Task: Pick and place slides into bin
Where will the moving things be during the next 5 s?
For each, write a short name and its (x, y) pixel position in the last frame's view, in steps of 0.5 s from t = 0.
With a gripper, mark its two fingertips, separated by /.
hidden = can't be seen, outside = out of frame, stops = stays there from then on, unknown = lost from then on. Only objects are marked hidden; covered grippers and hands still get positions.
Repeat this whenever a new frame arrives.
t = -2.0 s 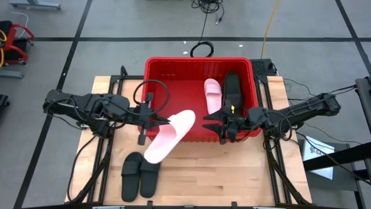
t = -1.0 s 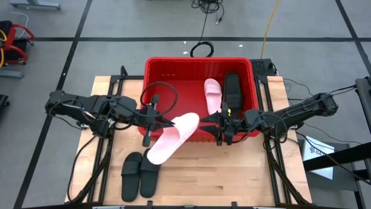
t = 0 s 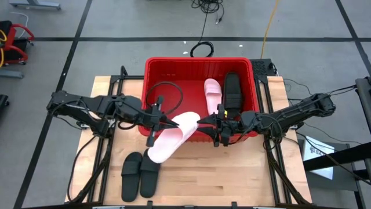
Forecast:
pink slide: (174, 138) (176, 140) (176, 138) (176, 135) (176, 133) (184, 106) (192, 80) (201, 70) (211, 72) (210, 77) (210, 85)
robot's left gripper: (178, 127)/(178, 127) (178, 127)/(178, 127) (180, 127)/(180, 127) (181, 127)/(181, 127) (179, 119)/(179, 119) (169, 109)/(169, 115) (157, 97)/(157, 107) (144, 79)/(147, 88) (141, 71)/(145, 80) stops
robot's right gripper: (196, 128)/(197, 121) (196, 128)/(197, 122) (195, 128)/(196, 121) (193, 128)/(193, 125) (194, 123)/(194, 121) (197, 116)/(198, 115) (205, 96)/(206, 95) (207, 85)/(207, 84) (214, 85)/(214, 85) (213, 90)/(213, 90) (212, 98)/(213, 99)

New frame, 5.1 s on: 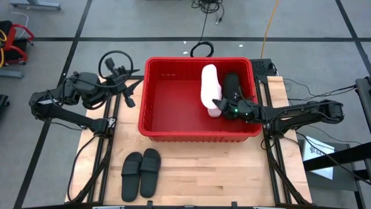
pink slide: (210, 87) (213, 89) (215, 92) (215, 91) (215, 91) (215, 90) (216, 90) (216, 89) (217, 88) (220, 87) (217, 89)
robot's right gripper: (213, 99)/(213, 100) (216, 100)/(217, 101) (216, 99)/(218, 100) (216, 97)/(221, 98) (216, 93)/(222, 93) (215, 95)/(221, 95) (217, 92)/(223, 91) (213, 98)/(218, 97) (219, 90)/(225, 89) (223, 85)/(230, 83) (221, 91)/(229, 88)

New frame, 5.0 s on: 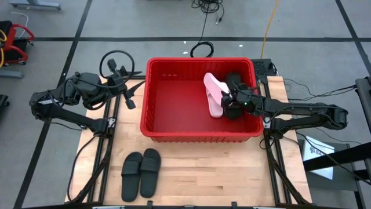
pink slide: (217, 89) (216, 96) (203, 105) (203, 105) (203, 105) (202, 104) (202, 103) (203, 101) (208, 92) (213, 92) (215, 93)
robot's right gripper: (221, 91)/(229, 88) (224, 88)/(230, 86) (216, 93)/(221, 89) (216, 104)/(217, 97) (215, 111)/(214, 104) (209, 109)/(208, 103) (208, 104)/(208, 102) (206, 100)/(206, 100) (215, 89)/(215, 89) (219, 90)/(219, 90) (224, 91)/(224, 91)

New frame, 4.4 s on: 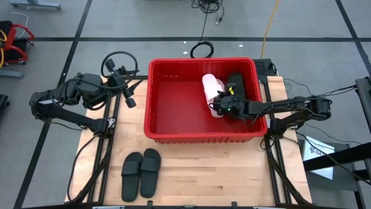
robot's left gripper: (140, 70)/(144, 79) (140, 71)/(144, 79) (140, 71)/(144, 79) (140, 71)/(144, 79) (140, 71)/(144, 79) (140, 71)/(144, 79) (140, 73)/(144, 81) (148, 87)/(150, 96) (160, 117)/(159, 126) (155, 145)/(153, 153) (150, 161)/(148, 169)
robot's right gripper: (217, 91)/(217, 91) (223, 91)/(223, 91) (224, 95)/(225, 94) (224, 100)/(225, 96) (226, 98)/(230, 91) (226, 98)/(230, 91) (220, 92)/(225, 85) (216, 92)/(222, 85) (208, 110)/(211, 101) (209, 127)/(210, 117) (210, 132)/(211, 123)

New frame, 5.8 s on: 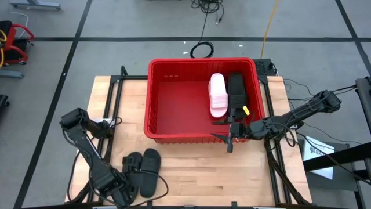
black slide: (131, 176) (131, 176) (131, 176) (131, 176) (131, 175) (130, 174) (130, 174) (127, 175) (125, 175) (122, 171) (125, 162)
robot's left gripper: (136, 174)/(136, 182) (133, 174)/(133, 181) (131, 168)/(131, 175) (135, 168)/(135, 175) (131, 164)/(131, 170) (129, 162)/(130, 168) (128, 164)/(128, 164) (123, 160)/(123, 160) (123, 161)/(123, 162) (123, 158)/(123, 158) (125, 154)/(125, 154)

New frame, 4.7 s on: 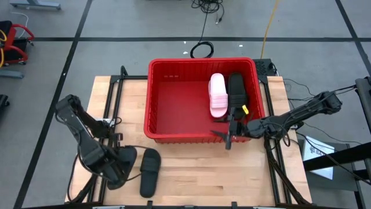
black slide: (122, 168) (126, 158) (131, 148) (137, 135) (146, 109) (157, 91) (169, 87) (182, 85) (190, 89) (195, 90) (197, 91)
robot's left gripper: (124, 154)/(124, 154) (129, 156)/(129, 156) (136, 145)/(136, 145) (143, 120)/(143, 120) (149, 93)/(149, 93) (160, 78)/(160, 78) (175, 75)/(175, 75) (183, 75)/(183, 75) (192, 80)/(192, 80) (196, 80)/(196, 80) (198, 82)/(198, 82)
robot's right gripper: (210, 130)/(211, 121) (210, 127)/(211, 118) (210, 126)/(211, 118) (210, 123)/(212, 114) (218, 107)/(223, 99) (221, 99)/(227, 92) (221, 97)/(227, 90) (223, 94)/(229, 88) (224, 93)/(230, 87) (227, 92)/(233, 86) (228, 92)/(234, 86)

